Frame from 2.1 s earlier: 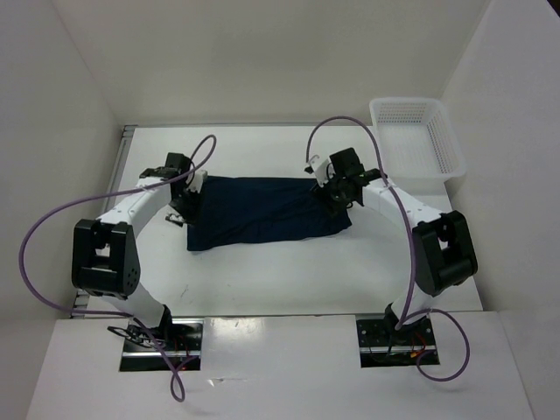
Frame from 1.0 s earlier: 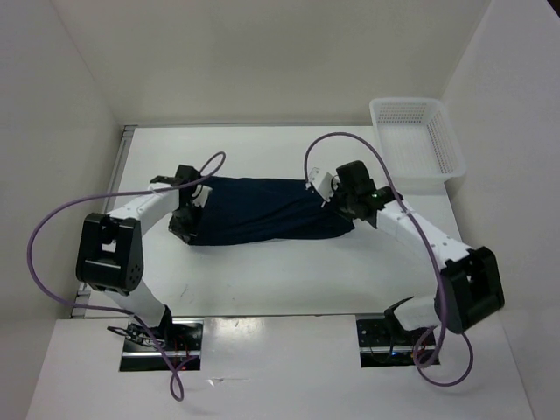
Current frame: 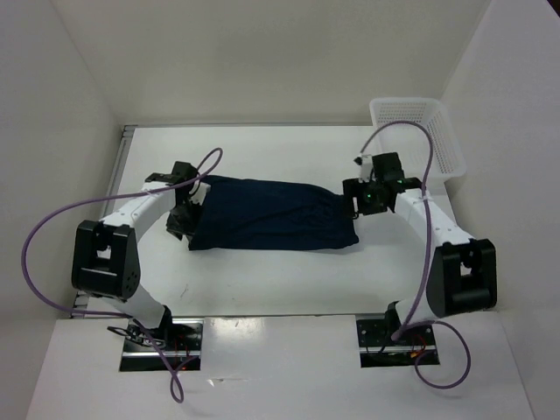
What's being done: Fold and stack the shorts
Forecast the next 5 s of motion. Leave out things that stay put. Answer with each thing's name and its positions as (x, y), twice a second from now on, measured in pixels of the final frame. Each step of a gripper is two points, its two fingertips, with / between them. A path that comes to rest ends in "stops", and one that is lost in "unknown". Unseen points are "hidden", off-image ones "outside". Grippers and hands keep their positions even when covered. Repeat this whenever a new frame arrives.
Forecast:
navy blue shorts: (268, 217) (268, 217) (261, 215) (275, 207) (304, 198) (302, 198) (285, 205) (279, 206) (278, 206) stops
robot's left gripper: (183, 239)/(191, 241) (187, 233)/(196, 235) (186, 232)/(195, 234) (189, 210)/(200, 212) (230, 205)/(240, 209) (246, 199)/(251, 201) (248, 199)/(249, 199) (248, 199)/(250, 199) (204, 187)/(217, 189) (247, 183)/(261, 190) (254, 196)/(256, 197)
robot's right gripper: (342, 214)/(361, 211) (336, 230)/(353, 235) (333, 229)/(333, 229) (349, 204)/(351, 204) (382, 185)/(383, 184) (331, 178)/(332, 178) (287, 188)/(288, 188) (268, 197)/(272, 194) (253, 205)/(263, 197) (311, 213)/(318, 207) (316, 216)/(316, 216)

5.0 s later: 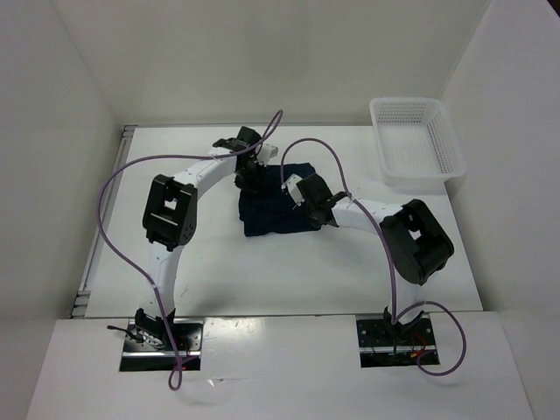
navy blue shorts: (279, 201) (270, 198) (263, 199) (264, 200) (264, 200) (264, 200) (264, 200) (265, 201) (266, 202) (264, 200) (261, 200)
robot's left gripper: (255, 196)/(255, 196) (241, 180)/(241, 180) (237, 194)/(242, 196) (226, 186)/(242, 191) (226, 202)/(241, 207) (229, 204)/(244, 208) (237, 198)/(252, 203) (242, 204)/(254, 208) (248, 213)/(248, 213) (231, 213)/(231, 213) (223, 219)/(236, 224)
robot's right gripper: (316, 216)/(316, 216) (311, 202)/(311, 202) (299, 232)/(302, 227) (291, 193)/(300, 183) (298, 187)/(307, 183) (298, 184)/(309, 179) (301, 183)/(311, 178) (301, 183)/(309, 179) (301, 183)/(301, 183) (304, 158)/(304, 158) (291, 164)/(309, 159)

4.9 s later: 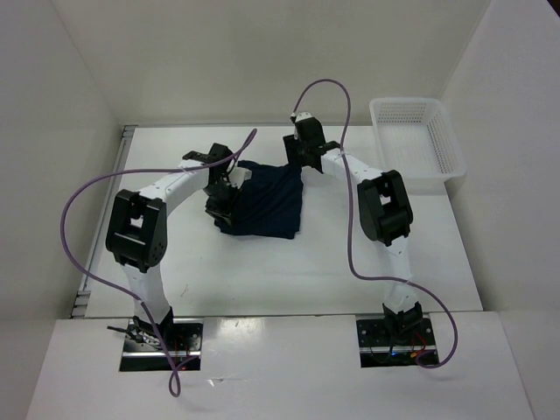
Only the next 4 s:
robot's left gripper: (224, 223)/(234, 226) (224, 181)/(240, 187) (234, 193)/(245, 196) (236, 180)/(236, 180) (230, 173)/(235, 174) (226, 173)/(238, 175) (216, 160)/(237, 164) (169, 181)/(194, 182) (134, 202)/(160, 195)
robot's right gripper: (291, 161)/(307, 157) (297, 189)/(312, 181) (288, 236)/(298, 222) (296, 229)/(296, 229) (295, 227)/(295, 227) (288, 230)/(300, 212) (312, 193)/(334, 178) (380, 182)/(408, 176) (394, 183)/(425, 181)

